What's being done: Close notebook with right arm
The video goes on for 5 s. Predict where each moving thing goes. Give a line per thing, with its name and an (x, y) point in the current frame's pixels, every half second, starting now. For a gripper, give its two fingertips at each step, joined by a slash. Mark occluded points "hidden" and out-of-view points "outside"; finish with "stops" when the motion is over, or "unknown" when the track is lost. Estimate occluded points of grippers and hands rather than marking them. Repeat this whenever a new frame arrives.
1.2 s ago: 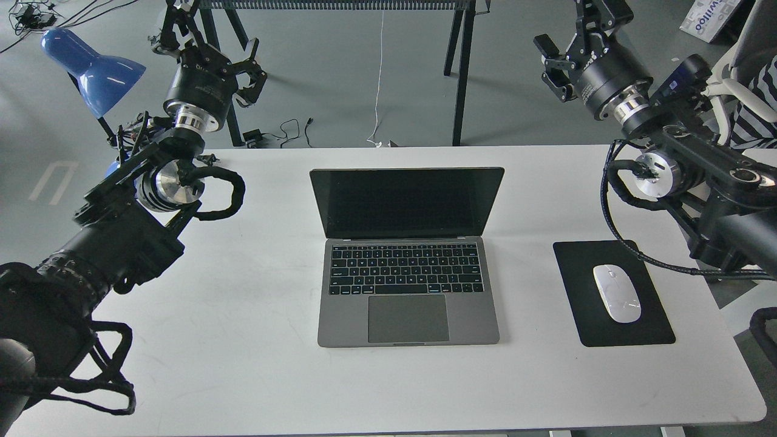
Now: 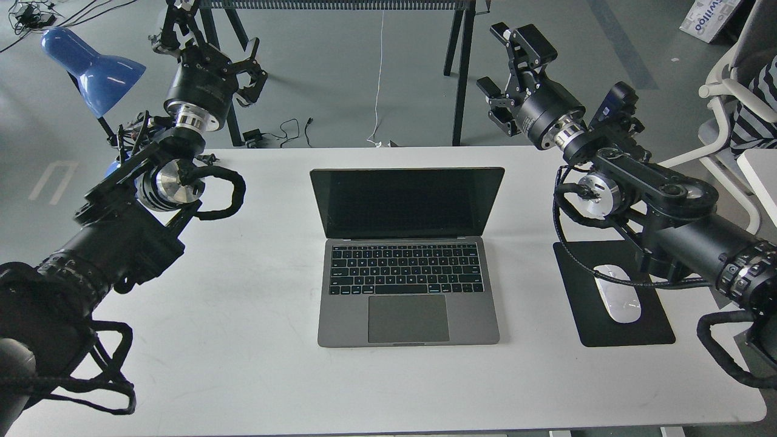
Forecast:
grey laptop: (407, 257) (407, 258) (407, 260) (407, 264) (407, 268) (407, 281) (407, 291) stops
robot's right gripper: (494, 28)/(480, 78) (486, 51)/(473, 98) (471, 76)/(457, 122) (478, 78)/(464, 125) (488, 84)/(473, 132) (485, 114)/(469, 160) (483, 156)/(467, 202) (482, 205)/(469, 248) (483, 222)/(474, 265) (497, 238)/(491, 279) (492, 255)/(487, 296)

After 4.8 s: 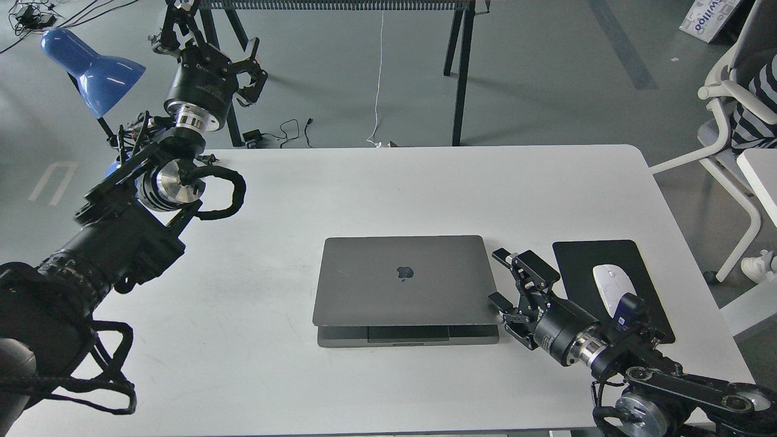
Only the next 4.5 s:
robot's right gripper: (495, 253)/(489, 293) (486, 278)/(482, 319) (487, 282)/(483, 323) (532, 201)/(521, 245) (603, 53)/(588, 104) (562, 11)/(548, 64) outside/(524, 40) outside/(506, 45) outside/(514, 50) (505, 12)/(488, 63)

